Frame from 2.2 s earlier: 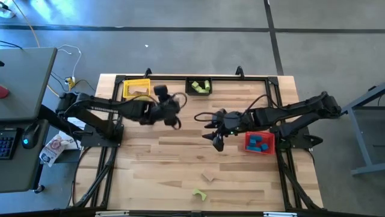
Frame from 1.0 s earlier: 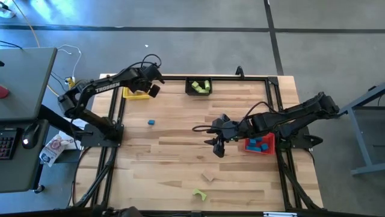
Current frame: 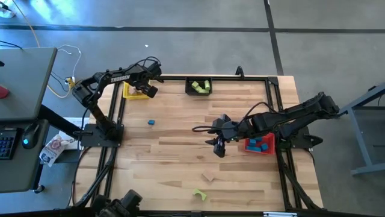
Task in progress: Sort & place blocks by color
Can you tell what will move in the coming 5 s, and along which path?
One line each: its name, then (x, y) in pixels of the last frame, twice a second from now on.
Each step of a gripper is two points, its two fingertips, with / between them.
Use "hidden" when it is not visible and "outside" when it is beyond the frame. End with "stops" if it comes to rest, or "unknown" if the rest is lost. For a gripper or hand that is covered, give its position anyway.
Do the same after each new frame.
robot's left gripper: (136, 86)/(142, 90) (144, 93)/(151, 97) (149, 111)/(155, 116) (149, 119)/(155, 124) (148, 119)/(156, 123) (147, 122)/(155, 124) (148, 121)/(155, 124) (150, 121)/(152, 122) (150, 120)/(151, 120) (144, 120)/(148, 123) (145, 118)/(150, 120)
robot's right gripper: (206, 141)/(208, 134) (207, 144)/(209, 136) (209, 147)/(210, 138) (209, 146)/(210, 138) (210, 146)/(211, 137) (211, 150)/(213, 141) (211, 150)/(213, 141) (211, 150)/(213, 141) (211, 150)/(213, 141) (213, 149)/(214, 140) (214, 147)/(216, 139)

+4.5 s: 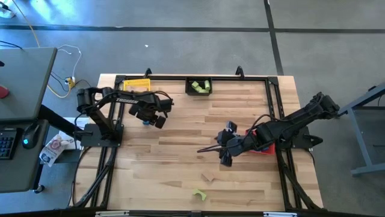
robot's left gripper: (144, 120)/(148, 123) (145, 118)/(150, 120) (147, 122)/(152, 124) (144, 120)/(147, 124) (142, 121)/(145, 126) (141, 121)/(143, 126) (141, 122)/(143, 127) (144, 121)/(145, 126) (146, 122)/(147, 125) (150, 125)/(150, 127) (166, 131)/(166, 133)

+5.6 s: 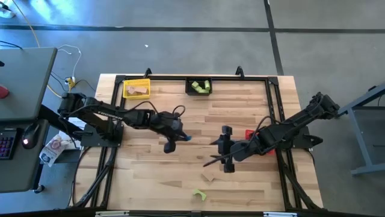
small blue block: (188, 138) (192, 139) (195, 141) (198, 142) (197, 140) (197, 139) (198, 137) (198, 136) (203, 141) hidden hidden
robot's left gripper: (186, 137)/(186, 139) (196, 141)/(195, 144) (197, 144)/(196, 146) (198, 142)/(198, 145) (199, 140)/(198, 143) (199, 138)/(198, 140) (199, 135)/(198, 139) (199, 134)/(198, 138) (198, 134)/(197, 139) (197, 133)/(197, 140) (196, 136)/(196, 142)
robot's right gripper: (211, 155)/(211, 146) (205, 155)/(204, 145) (201, 150)/(201, 140) (198, 146)/(198, 135) (195, 144)/(195, 135) (194, 141)/(194, 137) (195, 141)/(195, 138) (196, 140)/(196, 137) (200, 146)/(200, 143) (214, 145)/(215, 143) (237, 142)/(238, 140)

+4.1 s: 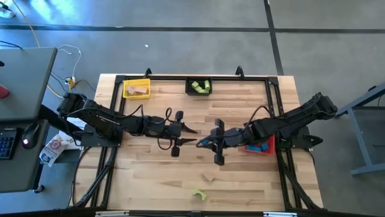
small blue block: (205, 142) hidden hidden hidden (257, 138) hidden hidden hidden hidden hidden (257, 139)
robot's left gripper: (198, 133)/(197, 139) (197, 134)/(197, 140) (196, 137)/(195, 143) (195, 139)/(195, 145) (195, 139)/(195, 145) (195, 139)/(195, 146) (195, 139)/(195, 146) (195, 139)/(195, 146) (191, 149)/(190, 155) (186, 159)/(184, 166) (184, 163)/(182, 170)
robot's right gripper: (201, 146)/(201, 144) (219, 145)/(220, 143) (241, 141)/(242, 139) (253, 142)/(255, 141) (258, 145)/(260, 144) (255, 143)/(257, 142) (253, 142)/(254, 141) (253, 139)/(256, 134) (242, 146)/(246, 141) (217, 160)/(219, 154) (206, 167)/(209, 158)

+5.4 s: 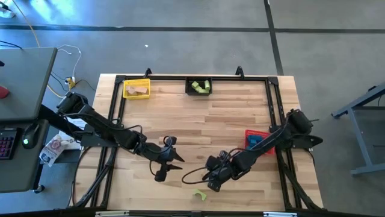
rectangular natural wood block: (208, 176) hidden hidden hidden hidden hidden (193, 155) (191, 152) (189, 148) (187, 144) hidden
robot's left gripper: (184, 163)/(183, 169) (186, 157)/(185, 163) (186, 156)/(185, 162) (186, 154)/(186, 161) (188, 148)/(189, 153) (188, 151)/(190, 155) (188, 152)/(189, 156) (188, 150)/(190, 154) (189, 150)/(189, 152) (182, 136)/(183, 138) (169, 110)/(170, 111)
robot's right gripper: (209, 177)/(212, 168) (207, 180)/(211, 172) (208, 179)/(212, 171) (210, 174)/(211, 171) (205, 167)/(205, 164) (195, 159)/(196, 156) (194, 157)/(194, 154) (190, 154)/(191, 151) (189, 151)/(190, 147) (191, 152)/(192, 145) (192, 149)/(194, 141)

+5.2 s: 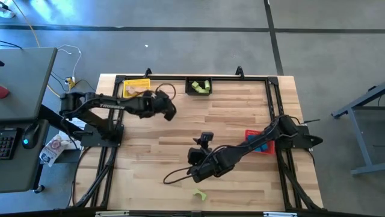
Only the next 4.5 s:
robot's left gripper: (165, 103)/(166, 103) (151, 85)/(152, 85) (140, 83)/(141, 84) (139, 82)/(141, 83) (140, 85)/(144, 87) (154, 94)/(157, 97) (159, 107)/(162, 110) (161, 113)/(164, 116) stops
robot's right gripper: (192, 147)/(194, 139) (196, 141)/(198, 133) (197, 137)/(200, 130) (197, 138)/(200, 131) (198, 140)/(201, 133) (201, 159)/(202, 151) (201, 179)/(202, 171) (199, 192)/(201, 184) (198, 192)/(200, 184) (199, 196)/(201, 188)

